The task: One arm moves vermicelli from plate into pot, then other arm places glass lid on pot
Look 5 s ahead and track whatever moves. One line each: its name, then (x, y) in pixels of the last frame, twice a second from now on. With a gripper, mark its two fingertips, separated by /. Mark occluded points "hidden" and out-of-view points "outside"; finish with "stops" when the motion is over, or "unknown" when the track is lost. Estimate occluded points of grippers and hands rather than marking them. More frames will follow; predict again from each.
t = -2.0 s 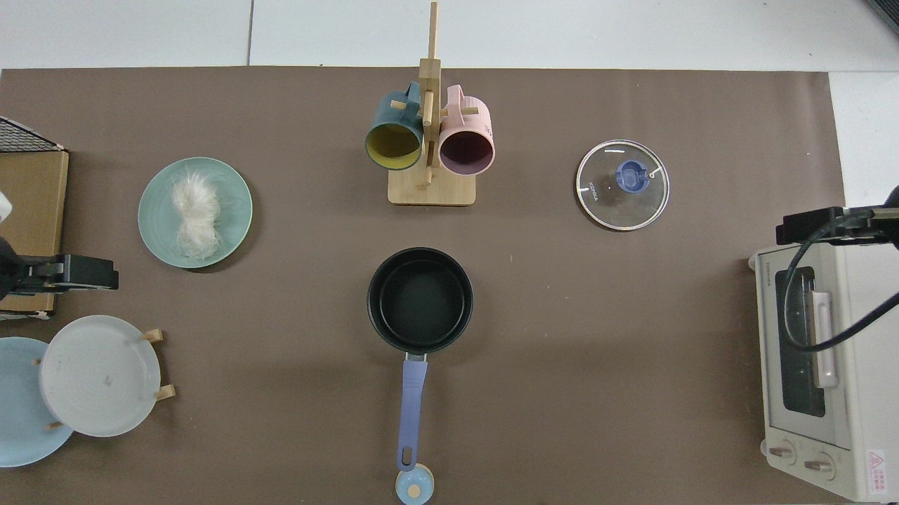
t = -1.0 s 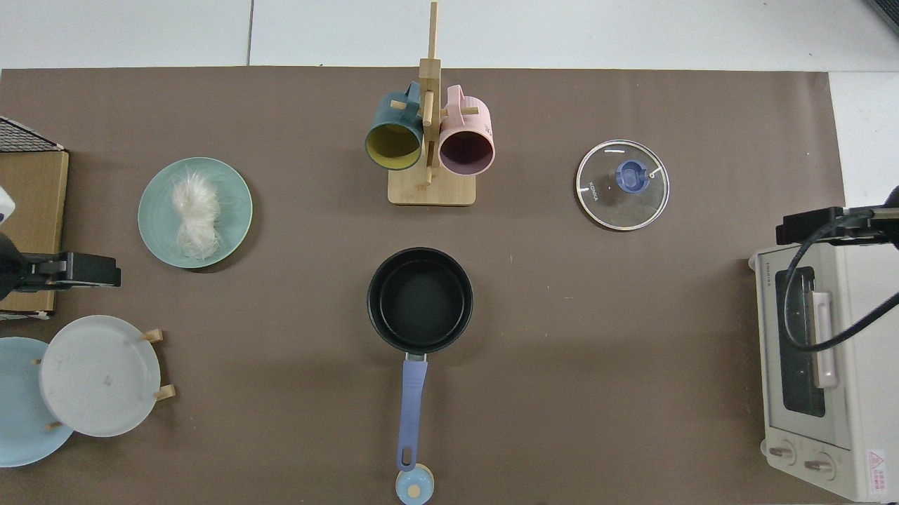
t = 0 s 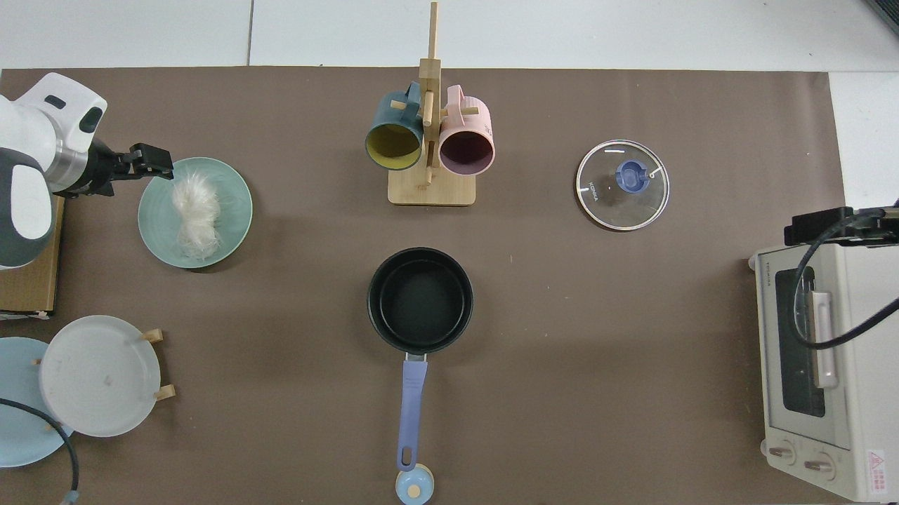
white vermicelli bundle: (197, 215) (197, 215) (197, 215) (197, 216) (203, 220) (215, 222) (262, 228) (424, 327) (427, 336) (416, 316) (420, 306)
glass lid with blue knob: (622, 185) (622, 185) (622, 185) (622, 185) (622, 185) (622, 185) (622, 185) (621, 182) (618, 176) (635, 169) (649, 182)
robot's left gripper: (170, 174)/(114, 190) (200, 162)/(150, 181) (225, 181)/(175, 194) (220, 191)/(178, 199) (208, 186)/(185, 190) (218, 181)/(194, 186) (355, 211)/(331, 217) (431, 288)/(409, 291) (435, 293)/(414, 296) (420, 271)/(399, 274) (427, 271)/(398, 275)
robot's right gripper: (873, 241)/(797, 238) (854, 230)/(779, 228) (773, 182)/(707, 181) (717, 160)/(659, 158) (676, 159)/(625, 158) (655, 168)/(606, 169) (655, 178)/(607, 179) (638, 181)/(614, 182) (635, 173)/(612, 174) (651, 165)/(627, 166) (670, 178)/(643, 179)

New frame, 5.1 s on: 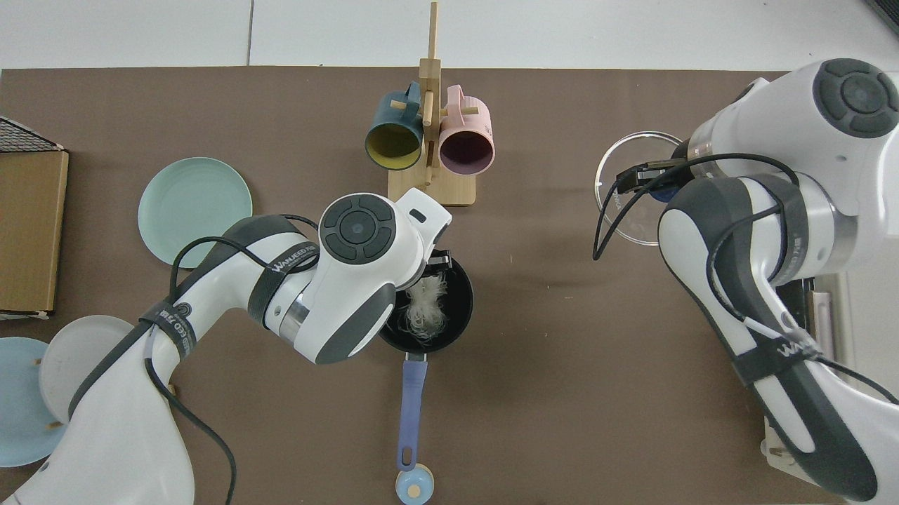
glass lid with blue knob: (652, 188) (656, 222) (582, 293) (502, 315) (435, 308) (421, 308) (416, 298) stops
robot's left gripper: (433, 272)/(393, 277) (394, 251)/(337, 259) (275, 223)/(209, 231) (142, 243)/(70, 249) (107, 258)/(38, 265) (121, 254)/(51, 259) (120, 251)/(49, 255) stops
robot's right gripper: (670, 188)/(643, 189) (673, 245)/(645, 246) (606, 294)/(576, 292) (524, 316)/(493, 310) (458, 306)/(430, 296) (443, 312)/(416, 301) (437, 294)/(413, 284) stops

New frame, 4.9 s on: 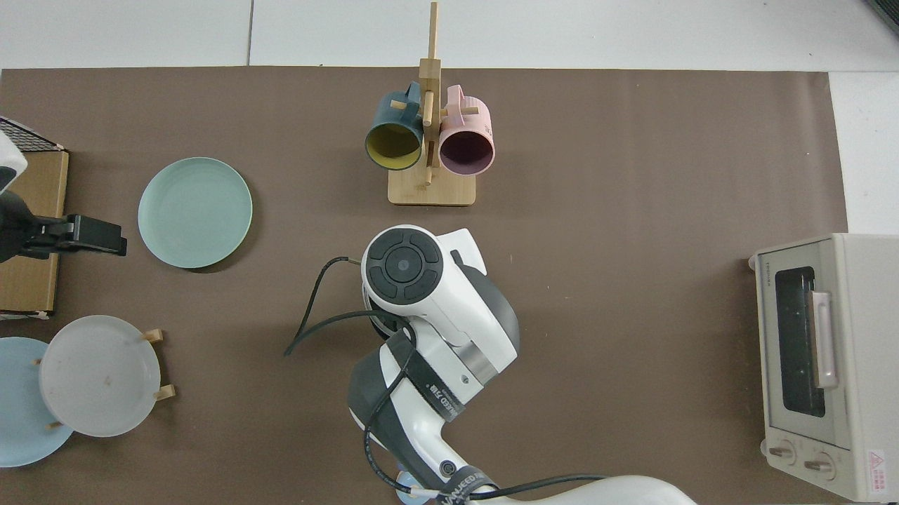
robot's right gripper: (432, 290)/(409, 281) (432, 291)/(409, 282) (434, 295)/(411, 285) (434, 295)/(411, 286) (434, 296)/(410, 286) (435, 301)/(412, 291) (437, 303)/(414, 294) (452, 313)/(403, 292) (465, 310)/(408, 287) (546, 273)/(479, 255) (719, 234)/(645, 228)

